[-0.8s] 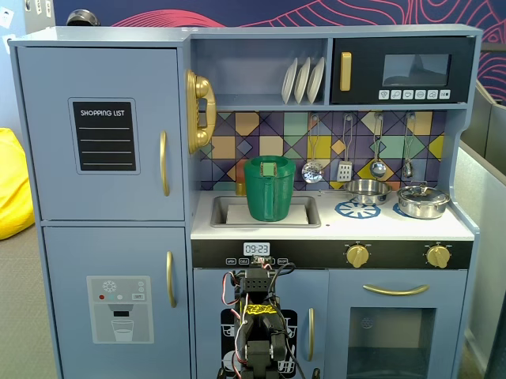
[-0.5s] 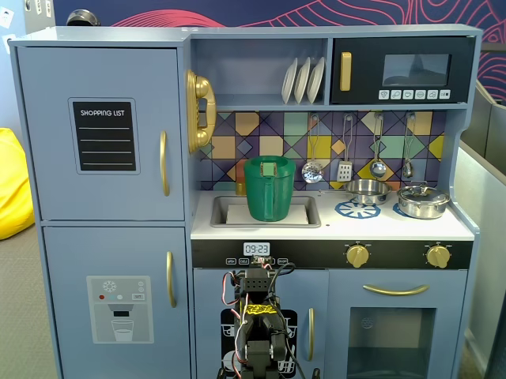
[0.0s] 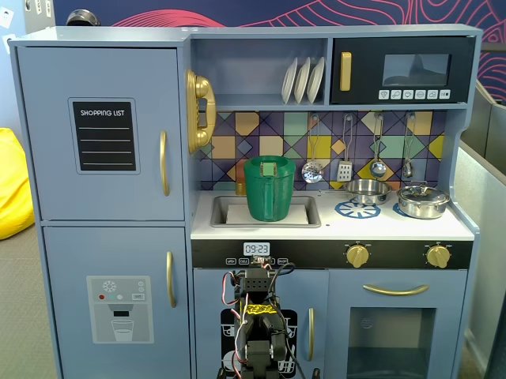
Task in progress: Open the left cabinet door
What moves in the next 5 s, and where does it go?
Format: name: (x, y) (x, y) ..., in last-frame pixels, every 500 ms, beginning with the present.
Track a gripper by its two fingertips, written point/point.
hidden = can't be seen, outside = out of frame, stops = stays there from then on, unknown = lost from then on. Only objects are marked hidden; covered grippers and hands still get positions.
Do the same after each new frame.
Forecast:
blue cabinet door with shopping list: (104, 134) (104, 134) (104, 134) (104, 135) (101, 136) (99, 138) (95, 140) (90, 143) (85, 145) (79, 147) (74, 148)
gripper: (264, 338)/(263, 338) (248, 330)/(247, 330) (199, 246)/(192, 248) (177, 188)/(167, 192) (171, 165)/(160, 170) (143, 174)/(134, 180) (136, 182)/(129, 188) (187, 186)/(181, 190) (179, 192)/(176, 194) (131, 207)/(129, 210) (232, 256)/(232, 256)

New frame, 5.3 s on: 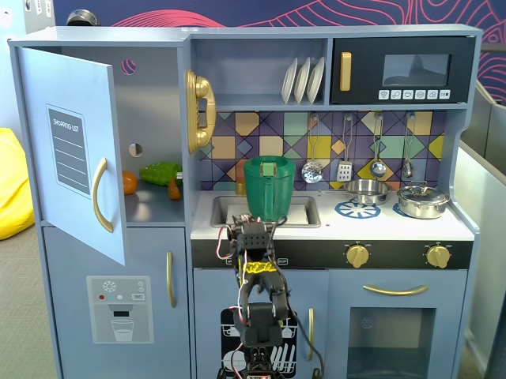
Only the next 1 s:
gripper: (257, 289)/(257, 289) (265, 330)/(264, 330) (267, 330)/(266, 330)

